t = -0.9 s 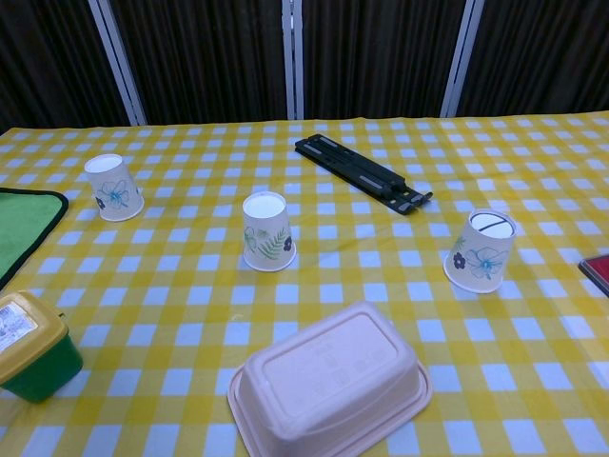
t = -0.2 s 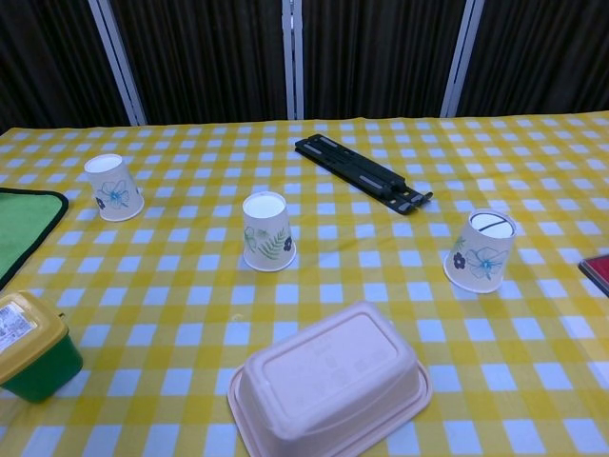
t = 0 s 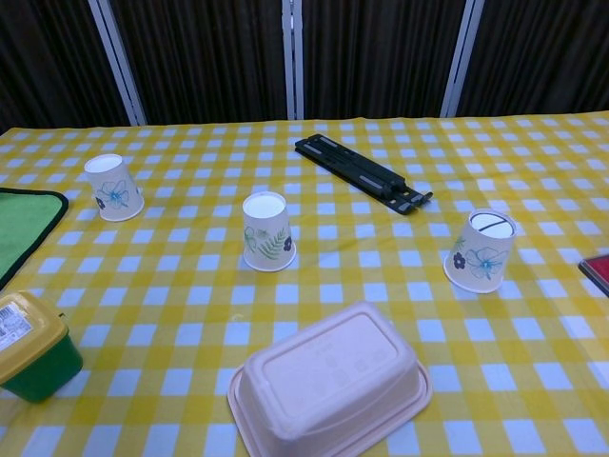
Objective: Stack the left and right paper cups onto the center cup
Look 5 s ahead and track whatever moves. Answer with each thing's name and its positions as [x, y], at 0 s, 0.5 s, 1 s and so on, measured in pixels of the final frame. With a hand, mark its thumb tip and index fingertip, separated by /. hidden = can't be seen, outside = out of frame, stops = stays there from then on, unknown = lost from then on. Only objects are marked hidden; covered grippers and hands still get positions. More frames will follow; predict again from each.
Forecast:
white paper cup with blue flower: [114, 189] [114, 189] [114, 189] [114, 189] [115, 189] [118, 172] [190, 126] [249, 145] [257, 178] [267, 224] [267, 224]
left robot hand: outside outside [49, 137]/[76, 95] [74, 161]/[99, 127] [93, 177]/[115, 150] [101, 164]/[121, 137] [165, 117]/[190, 79] [222, 137]/[258, 98] [234, 169]/[269, 137] [245, 200]/[300, 137] [118, 169]/[159, 63]

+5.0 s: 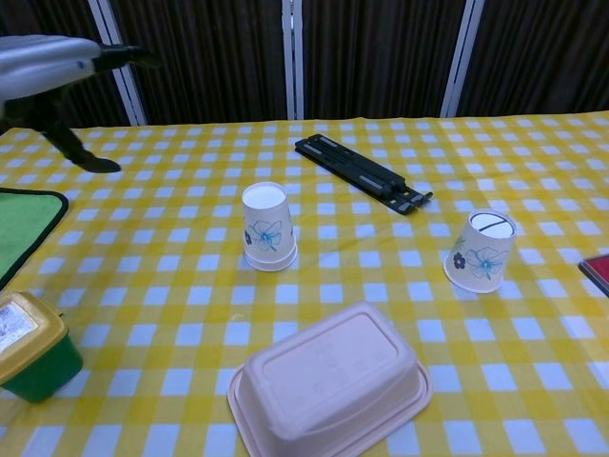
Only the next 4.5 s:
flowered paper cup with black line on its base: [481, 251] [481, 251] [481, 251] [481, 251] [479, 251] [437, 204] [344, 145] [308, 168] [282, 173] [266, 200]
right robot hand: outside outside [543, 249]/[504, 190] [522, 256]/[486, 203] [501, 251]/[478, 209] [458, 203]/[438, 160] [364, 144]/[348, 95] [324, 168]/[308, 121] [295, 174]/[277, 129] [277, 183]/[251, 121]

